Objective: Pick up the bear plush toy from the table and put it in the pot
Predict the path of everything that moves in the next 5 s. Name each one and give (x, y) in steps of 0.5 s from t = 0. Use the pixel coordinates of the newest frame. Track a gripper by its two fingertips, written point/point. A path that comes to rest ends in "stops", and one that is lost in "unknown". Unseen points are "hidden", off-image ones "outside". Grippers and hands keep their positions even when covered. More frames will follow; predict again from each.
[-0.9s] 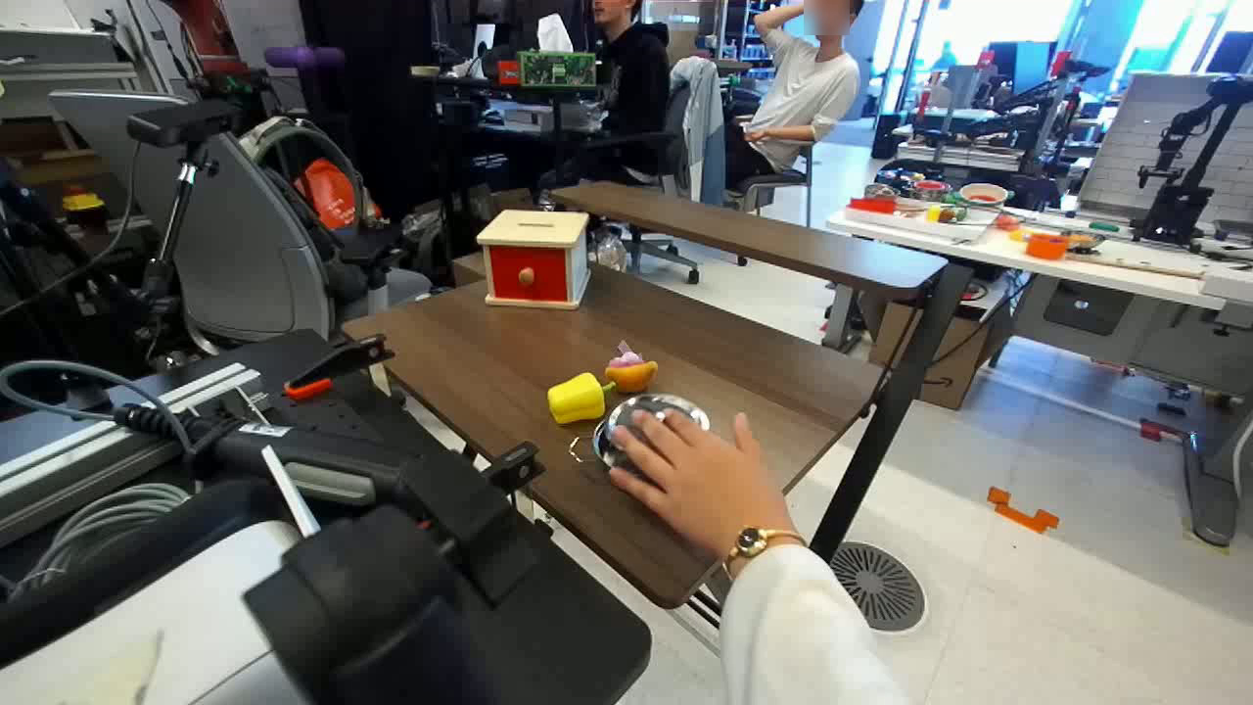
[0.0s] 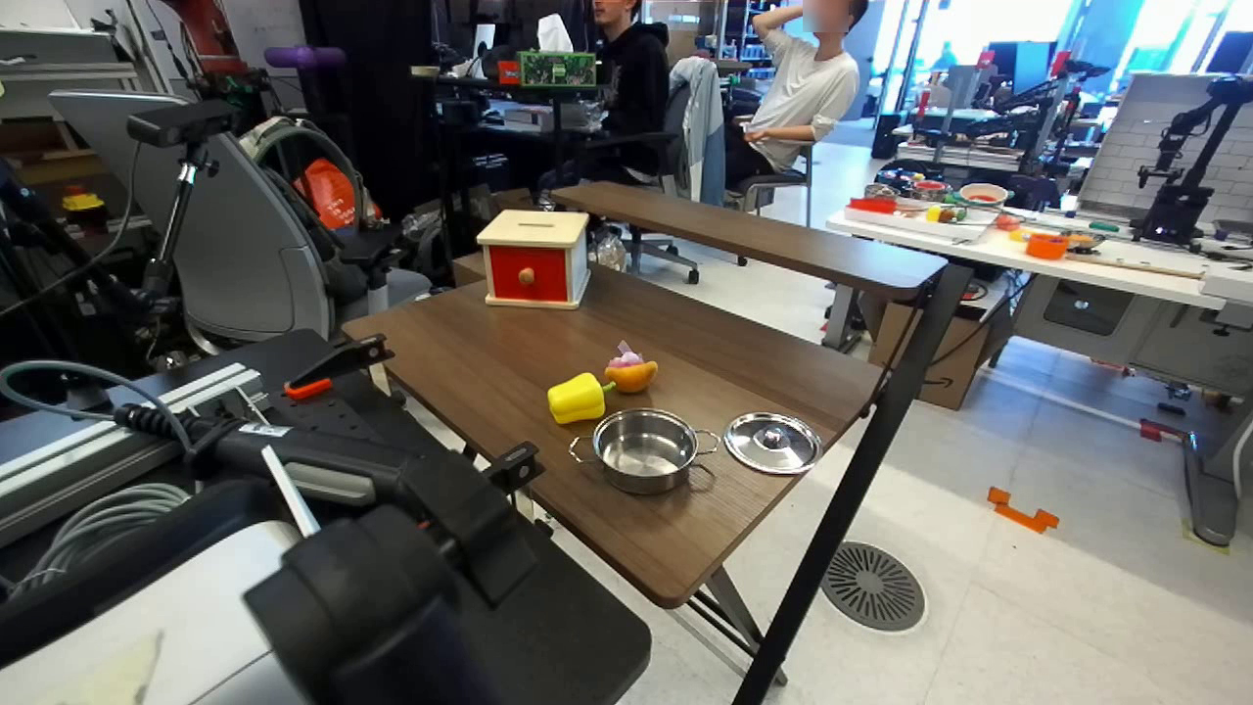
purple bear plush toy in orange cup: (629, 370) (629, 370) (629, 370) (629, 370) (629, 370) (629, 370) (629, 370) (622, 369) (636, 374) (642, 340) (650, 318)
gripper: outside outside outside outside (670, 186)/(581, 178) (677, 304)/(605, 286) (659, 362)/(594, 340) (642, 382)/(604, 369) (648, 385)/(636, 381) (669, 350)/(656, 346) (668, 329)/(654, 325)

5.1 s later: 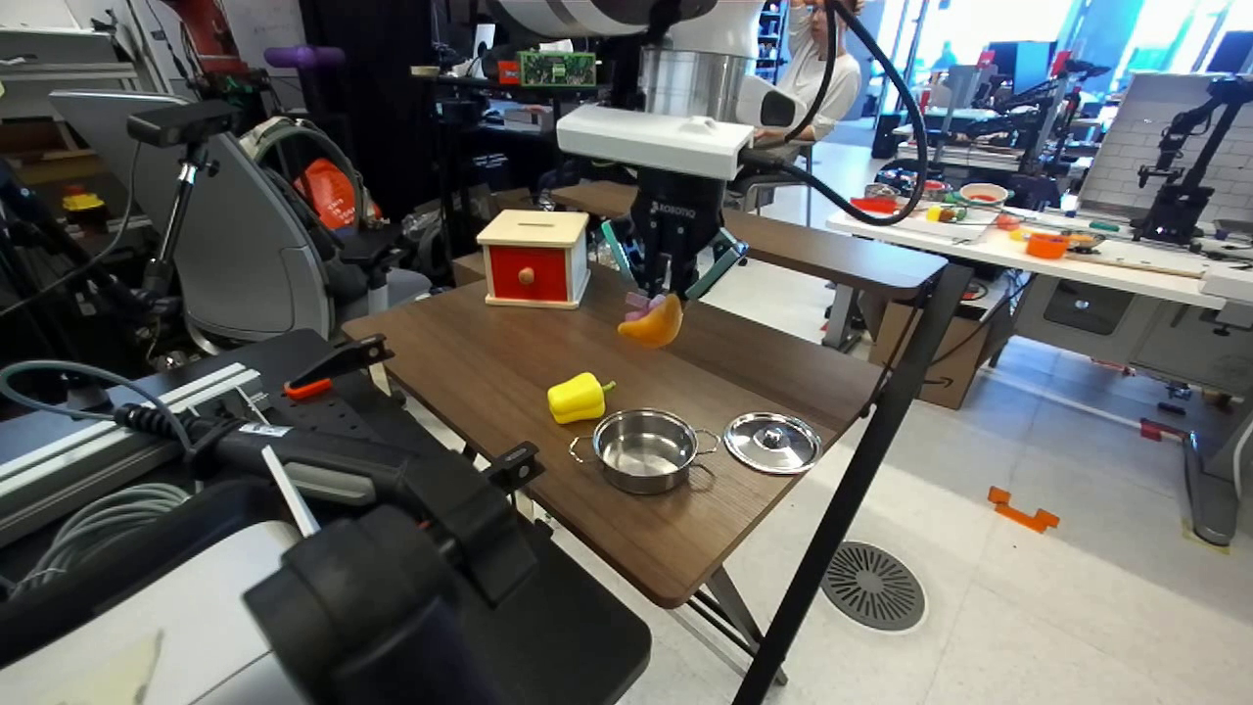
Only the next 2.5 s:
purple bear plush toy in orange cup: (652, 317) (619, 359) (624, 401) (629, 424) (639, 433) (644, 450)
gripper: (669, 333)/(655, 329) (636, 374)/(622, 368) (643, 416)/(628, 410) (647, 436)/(633, 430) (659, 442)/(643, 435) (690, 443)/(632, 420)

